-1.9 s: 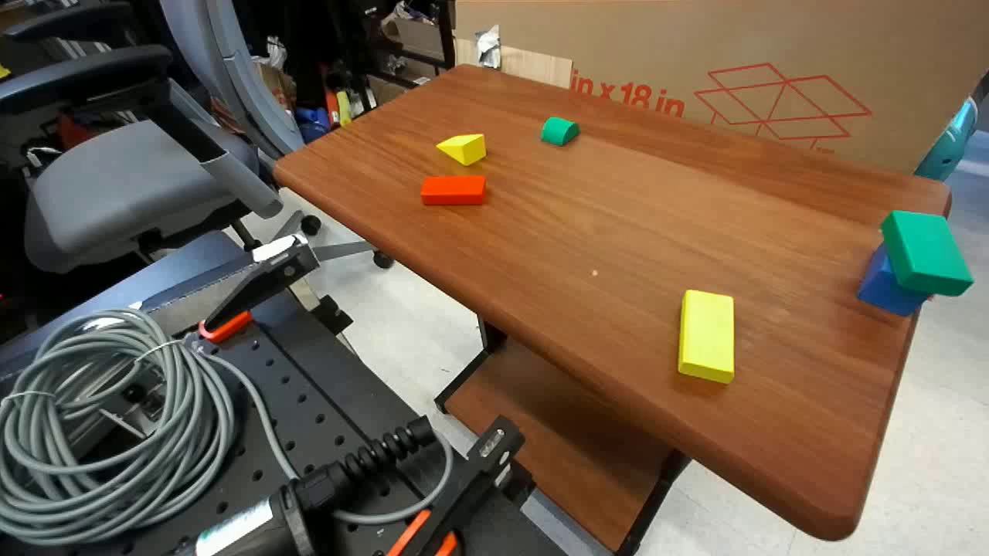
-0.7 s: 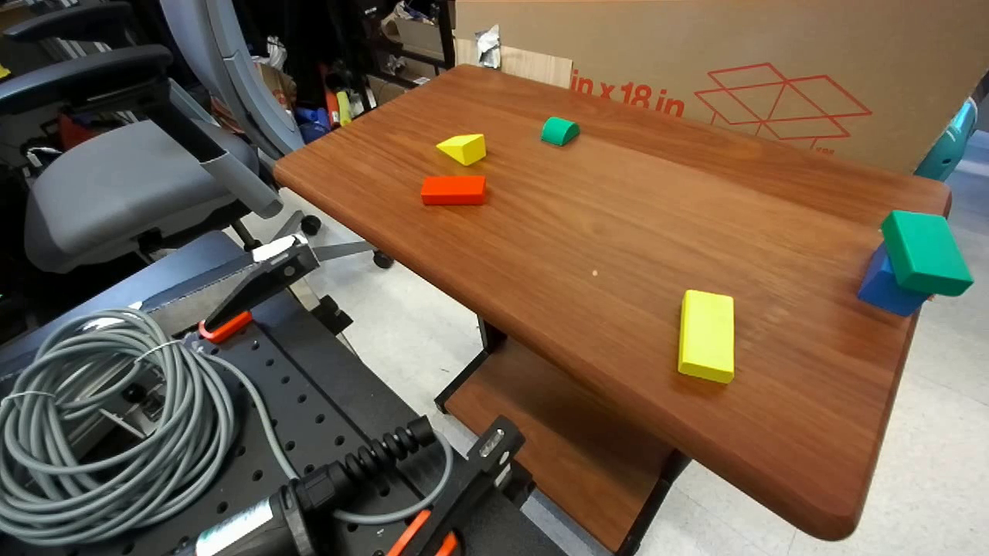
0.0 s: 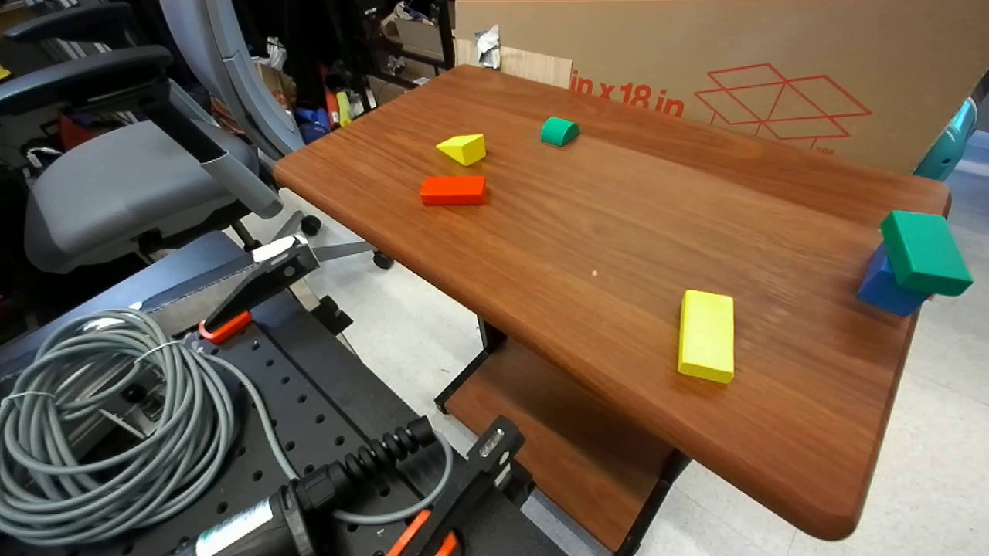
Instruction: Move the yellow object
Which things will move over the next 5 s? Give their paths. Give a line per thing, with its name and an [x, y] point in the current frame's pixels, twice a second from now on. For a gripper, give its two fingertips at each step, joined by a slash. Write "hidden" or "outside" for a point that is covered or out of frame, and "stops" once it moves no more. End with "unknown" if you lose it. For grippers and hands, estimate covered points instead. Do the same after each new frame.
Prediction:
yellow rectangular block: [706, 335] [706, 335] [706, 335] [706, 335] [706, 335] [709, 336] [715, 333] [731, 279] [765, 178] [775, 175] [783, 177]
gripper: outside outside/[795, 81] [870, 177]/[698, 174] [816, 265]/[664, 262] [784, 315]/[644, 308] [763, 339]/[649, 330] [737, 343]/[686, 337] [742, 296]/[691, 293] [805, 150]/[750, 152] [846, 102]/[789, 103] [801, 190]/[755, 186]

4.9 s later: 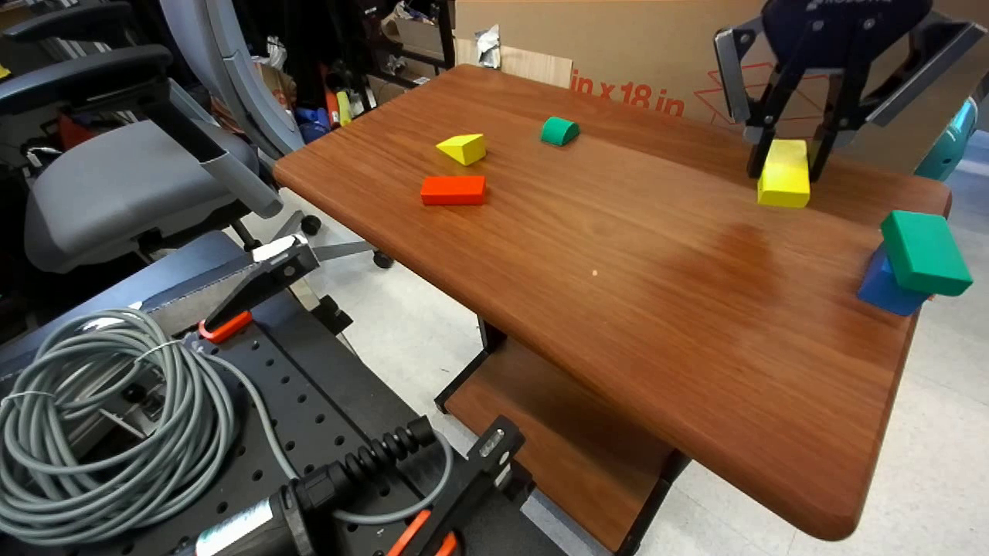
yellow rectangular block: [783, 173] [784, 204] [790, 212] [790, 212] [790, 212] [790, 212] [790, 212] [775, 216] [731, 230] [687, 244] [657, 279]
gripper: [804, 182]/[757, 179] [801, 214]/[758, 210] [827, 212]/[757, 208] [890, 152]/[760, 155] [876, 134]/[746, 135] [870, 190]/[740, 180] [845, 220]/[723, 206] [813, 235]/[740, 227] [787, 222]/[743, 222] [719, 251]/[676, 249] [664, 303]/[620, 297]

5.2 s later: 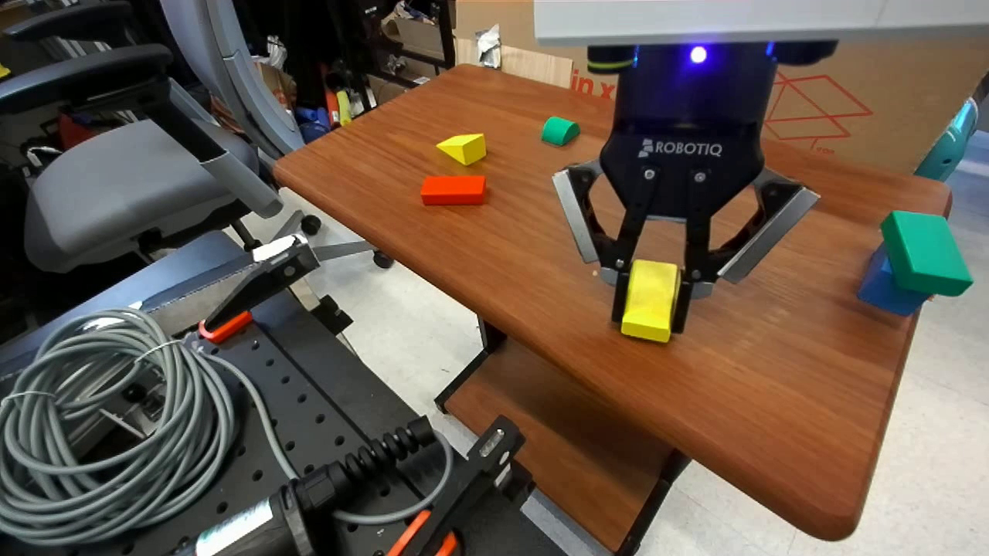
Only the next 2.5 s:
yellow rectangular block: [651, 301] [690, 330] [702, 339] stops
gripper: [671, 327]/[623, 319] [714, 366]/[658, 352] [723, 376]/[667, 362] [731, 368]/[677, 356] [761, 363]/[652, 345] [790, 204]/[632, 205]

